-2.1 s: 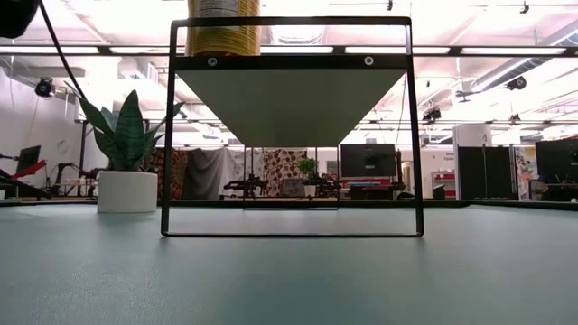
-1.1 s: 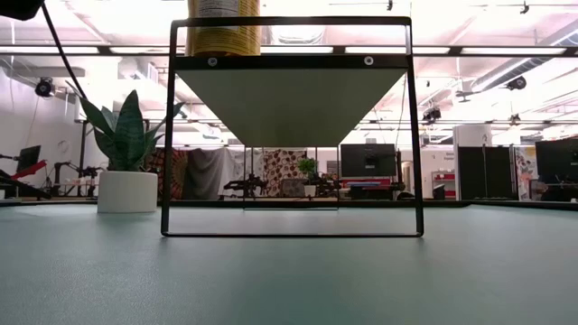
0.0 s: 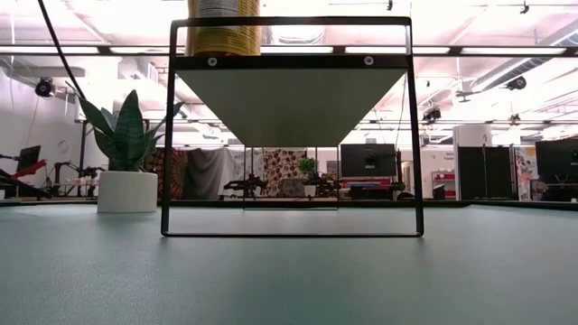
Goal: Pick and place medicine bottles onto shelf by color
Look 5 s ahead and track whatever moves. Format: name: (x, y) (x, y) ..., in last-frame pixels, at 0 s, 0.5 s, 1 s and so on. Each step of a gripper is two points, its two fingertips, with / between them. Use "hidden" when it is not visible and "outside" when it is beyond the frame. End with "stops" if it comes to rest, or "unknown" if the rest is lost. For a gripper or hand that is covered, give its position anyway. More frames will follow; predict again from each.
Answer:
robot's right gripper: outside outside outside outside (348, 51)/(350, 56) (350, 61)/(352, 67) (339, 83)/(342, 87) (339, 86)/(342, 90) (339, 88)/(343, 94) (342, 75)/(348, 84) (363, 19)/(364, 36)

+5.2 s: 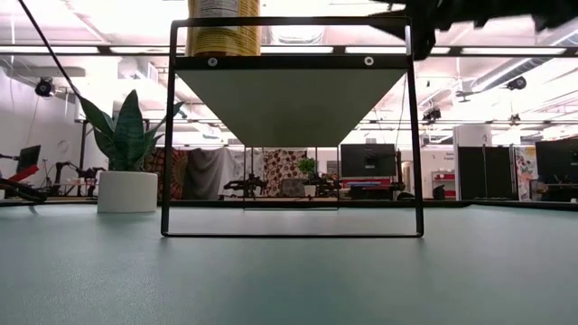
robot's right gripper: outside/(366, 18) outside/(485, 18) outside outside outside outside outside outside outside outside outside/(337, 1)

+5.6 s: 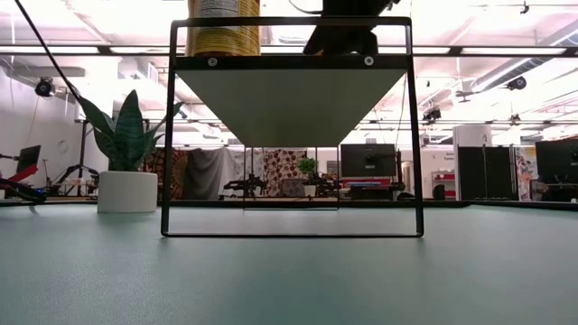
robot's right gripper: (312, 55)/(315, 62) (318, 73)/(323, 78) (317, 70)/(322, 76) (315, 71)/(321, 78) (315, 77)/(322, 84) (310, 62)/(319, 74) (344, 18)/(351, 36) outside/(567, 17) outside outside outside

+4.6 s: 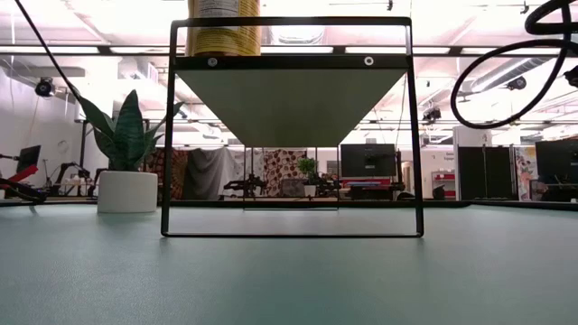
white medicine bottle: hidden hidden (512, 14) (409, 21) (365, 34) (356, 49) (473, 204) (490, 207) stops
robot's right gripper: outside outside outside outside/(417, 8) (360, 25)/(361, 36) (352, 37)/(354, 52) (370, 9)/(369, 27) (459, 60)/(446, 69) (511, 157)/(490, 156) (500, 193)/(480, 186) (503, 211)/(490, 204)

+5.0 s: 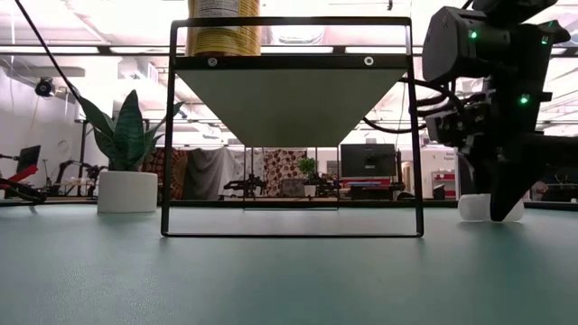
white medicine bottle: (490, 208) (448, 115) (411, 66) (378, 45) (355, 38) (353, 41) (349, 44) (342, 48) (336, 50) (341, 49) (341, 49)
robot's right gripper: (503, 211)/(490, 204) (466, 144)/(463, 143) (398, 5)/(396, 17) (373, 30)/(371, 41) (354, 37)/(352, 48) (353, 40)/(352, 51) (352, 49)/(351, 59) (349, 53)/(350, 63) (332, 57)/(333, 64) (328, 51)/(331, 65) (335, 30)/(337, 49)

